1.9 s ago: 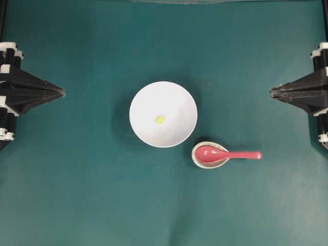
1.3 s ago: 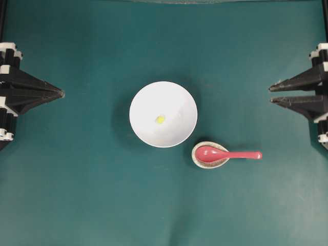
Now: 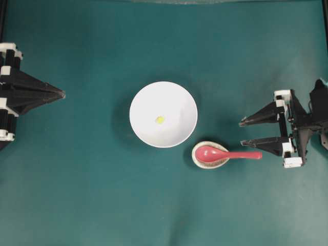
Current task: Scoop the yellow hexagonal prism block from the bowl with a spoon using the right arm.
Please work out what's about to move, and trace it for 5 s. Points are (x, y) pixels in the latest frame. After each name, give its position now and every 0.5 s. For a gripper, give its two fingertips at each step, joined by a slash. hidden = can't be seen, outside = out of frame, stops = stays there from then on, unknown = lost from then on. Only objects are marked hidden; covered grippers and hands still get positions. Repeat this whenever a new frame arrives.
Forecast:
right gripper: (239, 124)/(241, 142) (237, 131)/(238, 149) (234, 137)/(235, 156) (232, 143)/(233, 161) (232, 145)/(233, 162) (232, 147)/(233, 160) (231, 147)/(232, 160) (231, 146)/(232, 161) (231, 146)/(232, 161) (230, 148)/(231, 158) (230, 149)/(231, 157)

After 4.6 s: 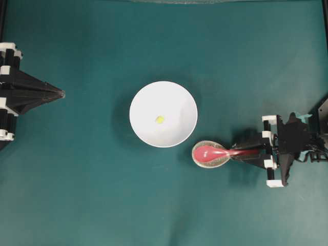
red spoon: (221, 153) (221, 153) (221, 153) (221, 153) (223, 154) (223, 154) (223, 154) (223, 154) (224, 153) (225, 152) (220, 145)
right gripper: (230, 149)/(231, 157) (230, 149)/(231, 157) (230, 149)/(231, 157) (230, 149)/(231, 157) (230, 146)/(230, 162) (235, 146)/(235, 162) (233, 147)/(233, 163) (232, 148)/(232, 163) (233, 148)/(233, 161) (235, 147)/(235, 158) (232, 140)/(232, 150)

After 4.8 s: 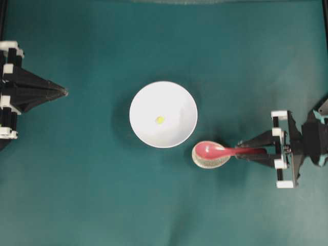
red spoon: (225, 151) (213, 138) (201, 125) (192, 113) (192, 110) (188, 117) (183, 119) (176, 118) (167, 113) (161, 107) (174, 103)
yellow hexagonal block: (160, 119) (160, 119) (160, 119) (160, 119) (160, 119) (160, 119) (160, 119) (157, 116) stops
right gripper: (236, 146)/(236, 156) (225, 131)/(225, 141) (213, 117)/(214, 125) (204, 105)/(205, 113) (200, 105)/(201, 111) (195, 111)/(196, 117) (190, 113)/(191, 119) (183, 112)/(184, 118) (175, 108)/(176, 114) (168, 102)/(169, 108) (182, 96)/(183, 104)

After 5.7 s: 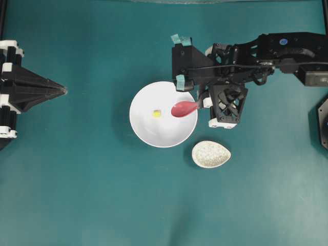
red spoon: (192, 107) (188, 109) (179, 109) (171, 107) (162, 103) (169, 101) (181, 110) (185, 116) (175, 116) (162, 113) (157, 110)
yellow hexagonal block: (156, 114) (156, 114) (156, 114) (151, 117) (154, 118) (155, 118) (155, 118) (155, 118) (153, 118) (143, 112) (139, 109)
right gripper: (197, 101)/(198, 109) (195, 104)/(196, 111) (186, 104)/(188, 110) (179, 103)/(180, 109) (169, 98)/(170, 105) (177, 96)/(178, 103) (188, 104)/(189, 111) (193, 111)/(194, 118) (181, 111)/(182, 117) (169, 108)/(170, 115) (164, 105)/(165, 112)

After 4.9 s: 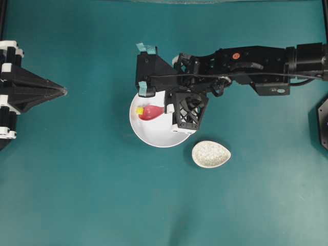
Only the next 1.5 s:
red spoon: (158, 111) (155, 106) (154, 99) (166, 94)
yellow hexagonal block: (139, 110) (135, 106) (135, 99) (150, 94)
right gripper: (165, 107)/(166, 113) (162, 101)/(163, 108) (164, 94)/(165, 102) (179, 87)/(180, 98)

